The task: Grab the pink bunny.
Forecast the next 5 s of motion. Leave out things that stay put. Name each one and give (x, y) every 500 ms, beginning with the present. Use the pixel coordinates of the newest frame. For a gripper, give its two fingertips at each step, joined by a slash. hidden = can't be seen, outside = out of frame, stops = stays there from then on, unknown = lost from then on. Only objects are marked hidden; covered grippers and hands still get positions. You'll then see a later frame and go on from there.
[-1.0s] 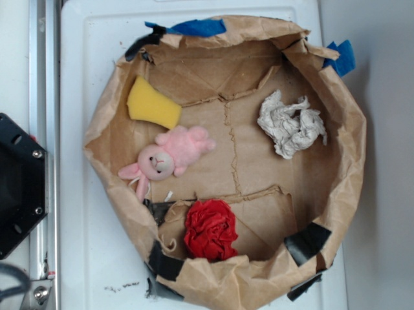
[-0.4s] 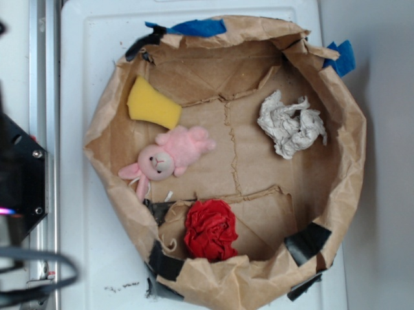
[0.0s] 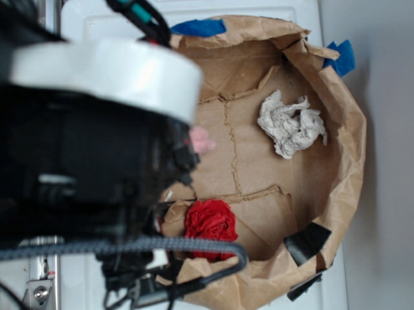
pink plush bunny: (169, 155) (169, 155) (169, 155) (169, 155) (169, 155) (169, 155) (169, 154) (169, 153) (170, 153) (153, 158) (135, 162)
black robot gripper: (158, 249)/(152, 152) (173, 205)/(158, 119) (180, 188)/(160, 110) (191, 190)/(164, 118) (201, 189)/(179, 117) (198, 186)/(179, 116) (193, 180)/(174, 120) (190, 173)/(172, 125) (188, 167)/(175, 136) (171, 173)/(157, 142) (153, 178)/(139, 149)

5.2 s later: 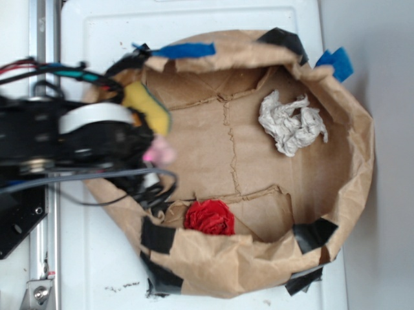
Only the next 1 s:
pink plush bunny: (128, 164) (201, 127) (248, 111)
yellow sponge: (146, 108) (156, 117) (158, 119)
black robot gripper: (146, 180)/(132, 151) (214, 140)/(203, 112) (259, 124)/(248, 96)

